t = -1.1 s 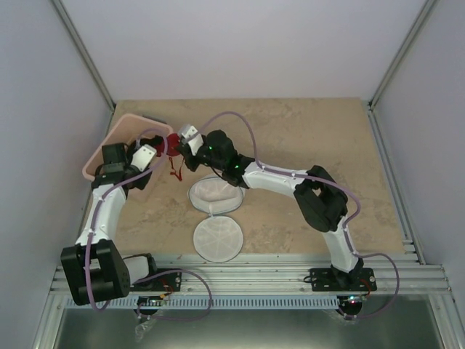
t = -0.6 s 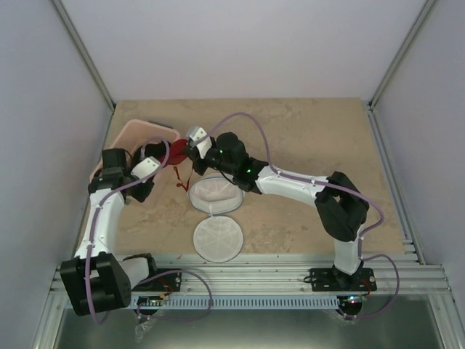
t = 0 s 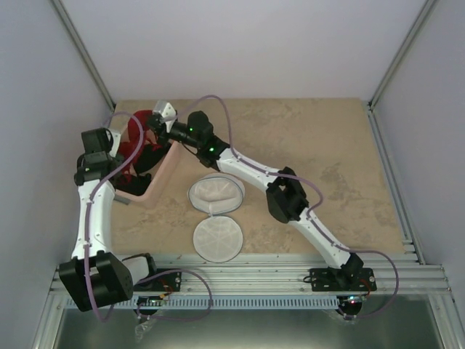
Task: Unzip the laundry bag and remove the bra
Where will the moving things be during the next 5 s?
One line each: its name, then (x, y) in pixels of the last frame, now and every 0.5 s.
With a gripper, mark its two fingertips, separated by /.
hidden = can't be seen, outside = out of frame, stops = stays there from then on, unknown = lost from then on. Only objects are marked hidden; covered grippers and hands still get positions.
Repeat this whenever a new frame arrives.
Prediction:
red bra: (137, 142) (141, 154) (147, 153) (145, 157) (141, 163) (143, 162) (144, 160) stops
robot's left gripper: (101, 158)/(101, 158) (102, 169)/(102, 169) (116, 177)/(121, 179) (115, 160)/(139, 173) (134, 133)/(154, 140) (151, 143)/(152, 144) (141, 140)/(141, 140) (153, 143)/(165, 149) (140, 121)/(166, 131) (199, 168)/(208, 193) (215, 246)/(201, 273)
robot's right gripper: (140, 119)/(140, 119) (147, 137)/(147, 137) (152, 134)/(152, 134) (152, 134)/(152, 134) (153, 135)/(153, 135) (152, 137)/(153, 133) (152, 135)/(162, 115) (173, 128)/(187, 105) (218, 162)/(228, 141) (229, 186)/(237, 172) (236, 205)/(245, 194)

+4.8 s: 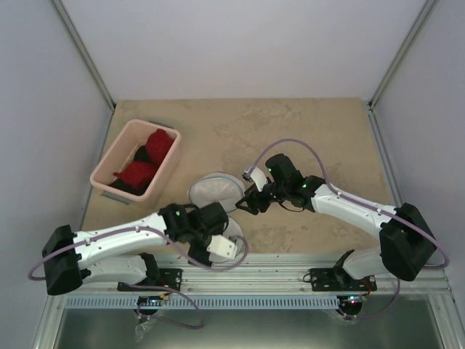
white mesh laundry bag: (217, 217) (215, 222) (220, 208) (225, 194) (233, 195) (237, 198) (235, 186) (227, 177) stops
robot's left gripper: (220, 236)/(211, 263) (214, 250)/(204, 269) (219, 242)/(219, 242) (229, 214)/(229, 215) (213, 181)/(213, 181) (216, 195)/(216, 195) (220, 185)/(220, 185) (188, 164)/(210, 158) (183, 147)/(208, 155) (124, 168)/(151, 161) (120, 176)/(144, 166)
robot's right gripper: (237, 205)/(245, 194) (235, 206)/(244, 196) (233, 187)/(243, 177) (234, 188)/(242, 181) (238, 198)/(244, 192) (241, 178)/(248, 171) (254, 162)/(263, 158) (257, 170)/(267, 164) (267, 166)/(284, 155) (298, 158)/(324, 148) (311, 174)/(340, 168)

